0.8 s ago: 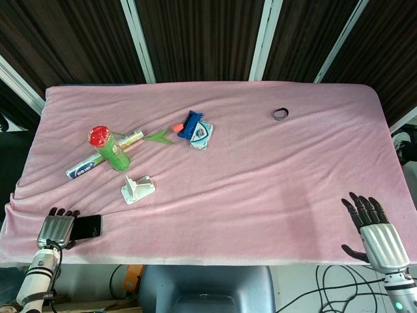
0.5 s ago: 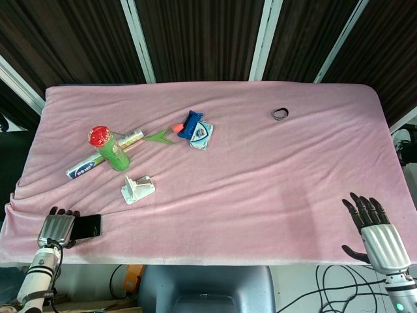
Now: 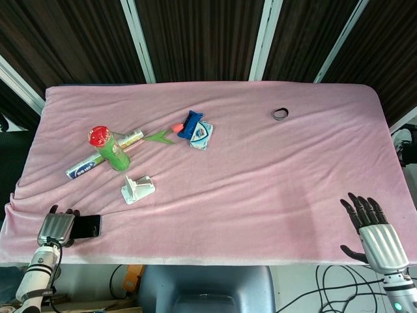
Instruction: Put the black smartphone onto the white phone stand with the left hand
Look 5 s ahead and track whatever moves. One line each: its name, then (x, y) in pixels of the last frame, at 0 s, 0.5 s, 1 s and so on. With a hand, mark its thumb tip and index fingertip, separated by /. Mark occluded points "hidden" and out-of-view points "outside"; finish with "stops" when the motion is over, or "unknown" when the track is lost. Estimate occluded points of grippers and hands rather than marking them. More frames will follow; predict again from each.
black smartphone: (79, 227) (89, 213) (99, 198) (115, 186) (124, 182) (127, 182) (130, 182) stops
left robot hand: (72, 239)/(77, 213) (87, 226)/(88, 200) (102, 212)/(97, 186) (119, 199)/(112, 176) (129, 192)/(122, 172) (132, 192)/(125, 172) (134, 194)/(128, 173) (136, 194)/(130, 173) (135, 195)/(125, 169) (114, 208)/(102, 174) (87, 225)/(80, 188)

